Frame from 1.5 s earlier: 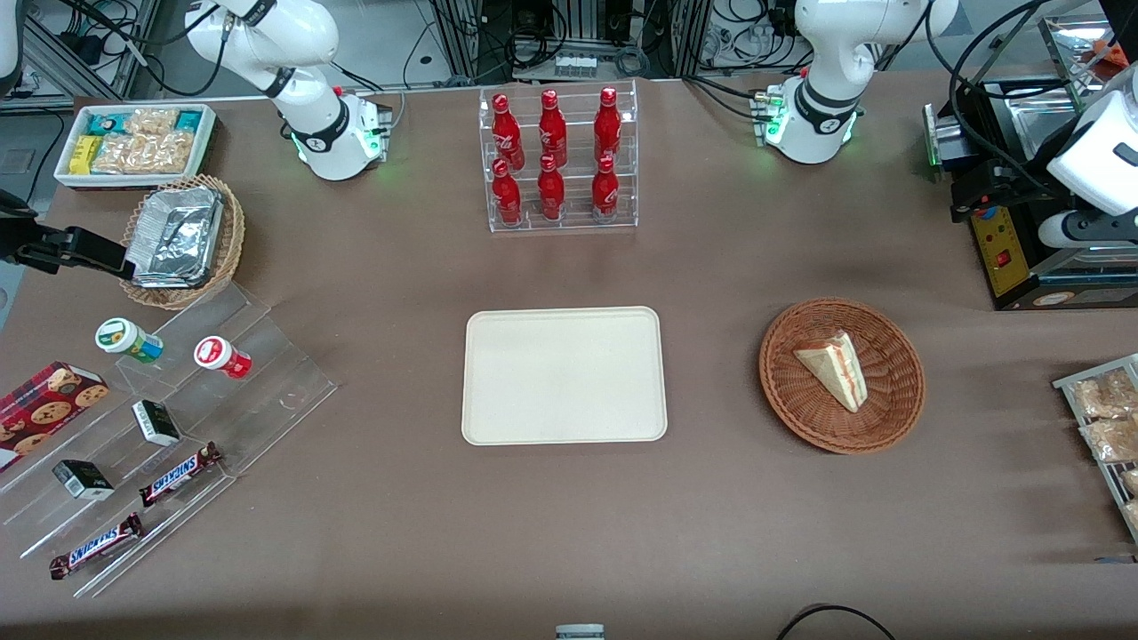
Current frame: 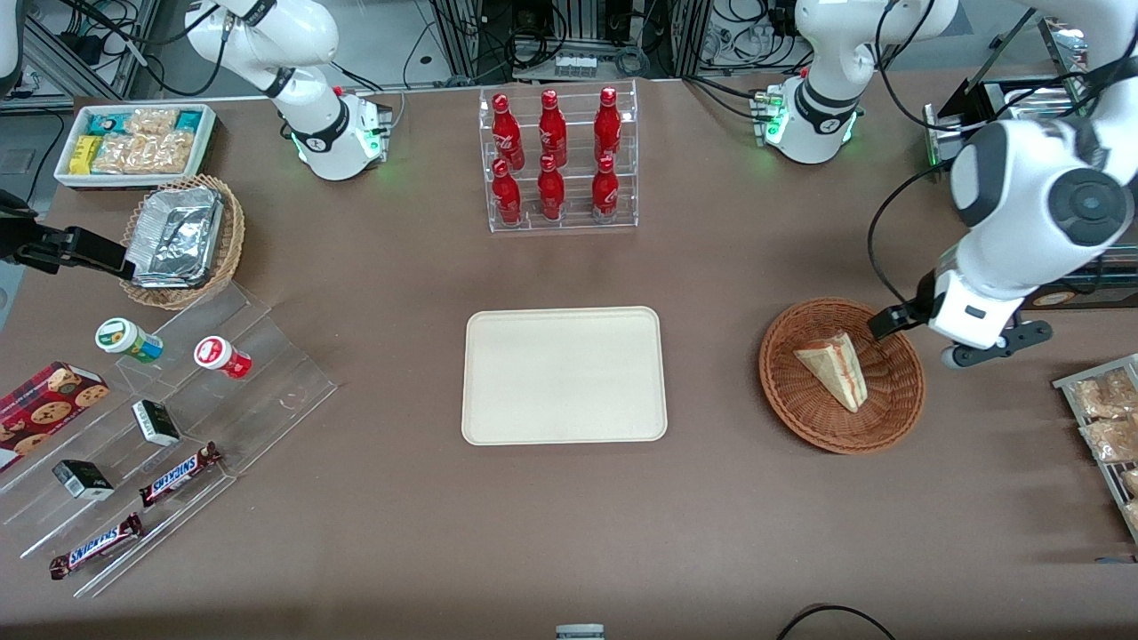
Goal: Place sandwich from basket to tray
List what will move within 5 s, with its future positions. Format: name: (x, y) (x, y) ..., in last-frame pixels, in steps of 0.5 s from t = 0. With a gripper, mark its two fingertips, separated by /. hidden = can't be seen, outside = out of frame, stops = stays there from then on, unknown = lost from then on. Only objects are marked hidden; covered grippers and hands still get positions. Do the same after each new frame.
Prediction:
triangular sandwich: (834, 370) (834, 370) (834, 370) (834, 370) (834, 373) (787, 361) (735, 348) (684, 338) (636, 353) (588, 367) (564, 375)
gripper: (877, 334)/(930, 315) (843, 351)/(885, 326) (822, 361)/(861, 338) (816, 359)/(852, 337) (828, 354)/(838, 348) (841, 344)/(851, 338) (795, 310)/(807, 305) (666, 299)/(679, 297) (581, 323)/(594, 322) (562, 340)/(574, 339) (559, 349)/(570, 348)

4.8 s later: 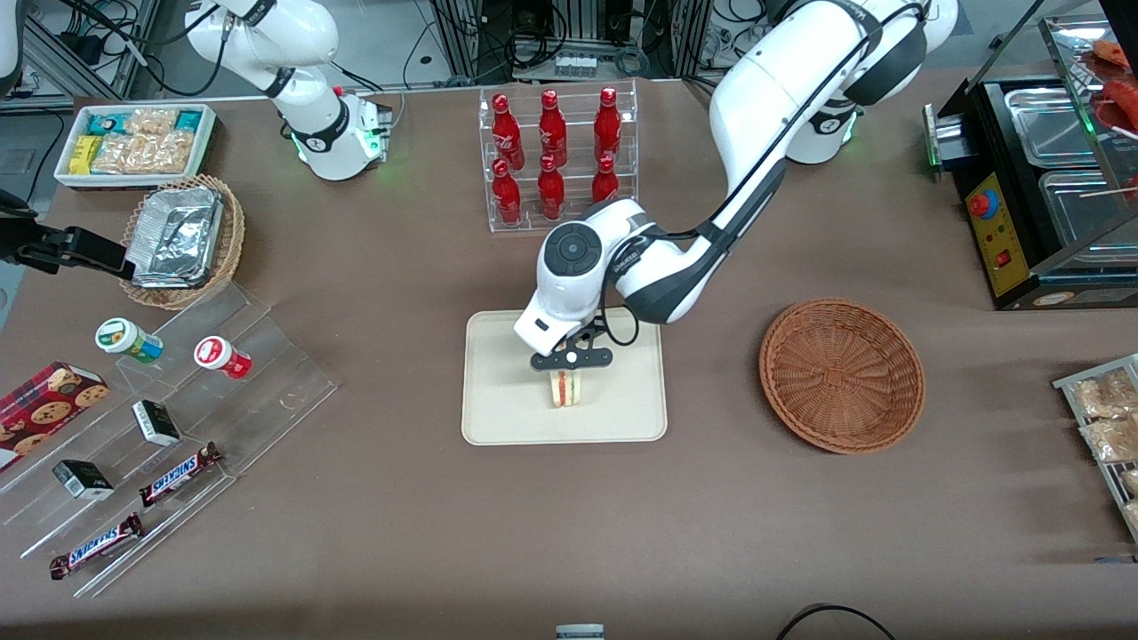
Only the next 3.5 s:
gripper: (559, 345)/(571, 344) (562, 353)/(574, 352) (549, 356)/(587, 354) (595, 347)/(651, 335) (704, 306)/(767, 287) (823, 284)/(894, 275) (917, 249)/(993, 247) (976, 232)/(1053, 231)

